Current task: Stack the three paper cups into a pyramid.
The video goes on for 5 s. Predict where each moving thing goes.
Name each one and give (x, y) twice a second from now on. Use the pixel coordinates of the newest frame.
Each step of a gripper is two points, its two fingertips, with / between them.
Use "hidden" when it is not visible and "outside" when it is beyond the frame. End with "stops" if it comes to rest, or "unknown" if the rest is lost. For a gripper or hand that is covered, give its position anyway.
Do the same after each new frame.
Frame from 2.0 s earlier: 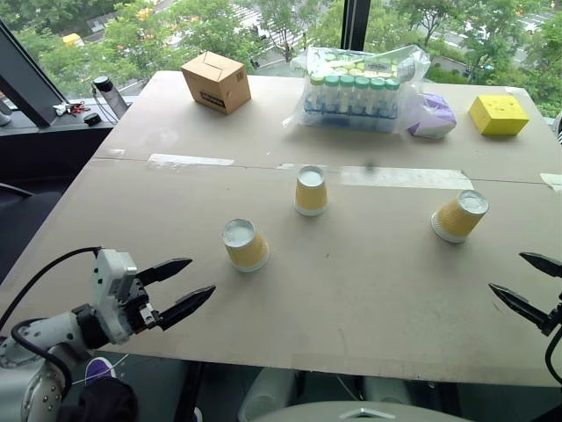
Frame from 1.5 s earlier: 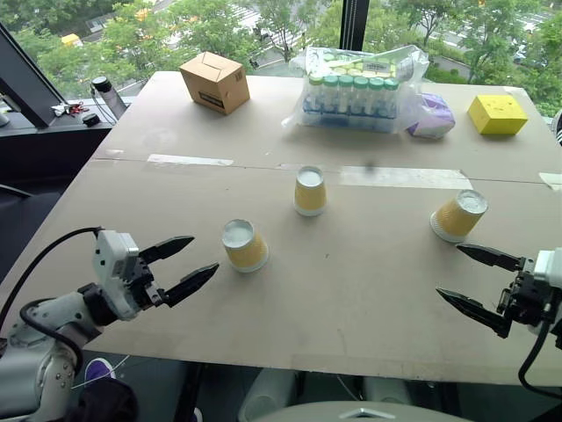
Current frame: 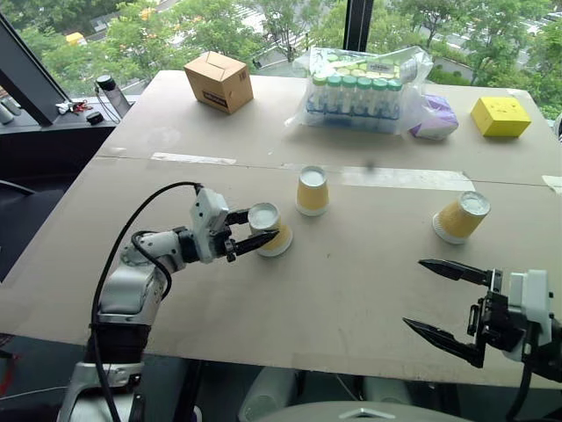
yellow paper cup: (270, 229) (296, 225) (317, 221) (317, 221) (317, 221) (317, 221) (317, 221) (311, 221) stops
yellow paper cup: (459, 217) (459, 217) (459, 217) (459, 217) (459, 217) (459, 217) (459, 217) (418, 212) (380, 214) (361, 220) (348, 224)
left gripper: (260, 211)/(279, 231) (289, 207)/(306, 227) (313, 203)/(328, 223) (318, 198)/(330, 231) (299, 207)/(313, 238) (286, 216)/(300, 253) (283, 218)/(297, 261) (273, 219)/(287, 262) (264, 226)/(278, 269) (257, 231)/(270, 275) (252, 236)/(265, 280)
right gripper: (418, 261)/(402, 318) (422, 264)/(403, 320) (427, 265)/(404, 319) (427, 264)/(404, 318) (436, 239)/(407, 284) (459, 209)/(424, 232) (474, 193)/(439, 200) (430, 185)/(402, 200) (388, 187)/(365, 208) (364, 192)/(345, 215) (349, 196)/(331, 221)

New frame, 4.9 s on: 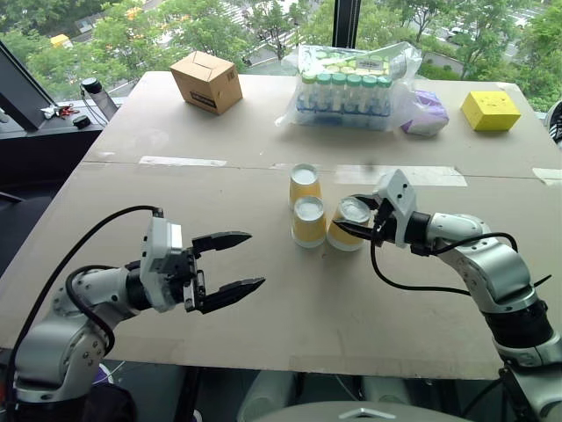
yellow paper cup: (306, 188) (306, 188) (306, 188) (306, 188) (310, 187) (311, 187) (311, 187) (311, 187) (313, 187) (304, 170) (329, 160)
left gripper: (252, 236)/(265, 280) (252, 238)/(266, 281) (252, 238)/(266, 282) (242, 226)/(258, 262) (253, 174)/(275, 195) (282, 164)/(301, 183) (297, 168)/(314, 187) (304, 171)/(320, 191) (310, 173)/(324, 190) (300, 157)/(314, 169) (324, 144)/(340, 159)
right gripper: (350, 196)/(332, 221) (345, 198)/(328, 223) (341, 199)/(324, 232) (352, 190)/(335, 231) (397, 204)/(381, 256) (443, 216)/(420, 269) (464, 202)/(437, 257) (473, 185)/(445, 234) (475, 182)/(448, 228) (474, 186)/(447, 232) (490, 177)/(468, 225)

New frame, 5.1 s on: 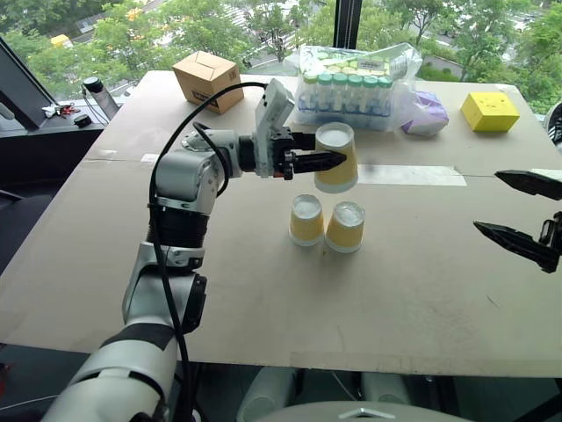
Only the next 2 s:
yellow paper cup: (335, 158) (335, 178) (335, 184) (337, 187) (338, 190)
left gripper: (331, 142)/(347, 157) (331, 161)/(346, 179) (332, 166)/(347, 185) (334, 169)/(349, 189) (336, 171)/(350, 193)
right gripper: (494, 174)/(473, 222) (502, 164)/(489, 221) (500, 167)/(486, 221) (498, 171)/(483, 223) (496, 174)/(480, 225)

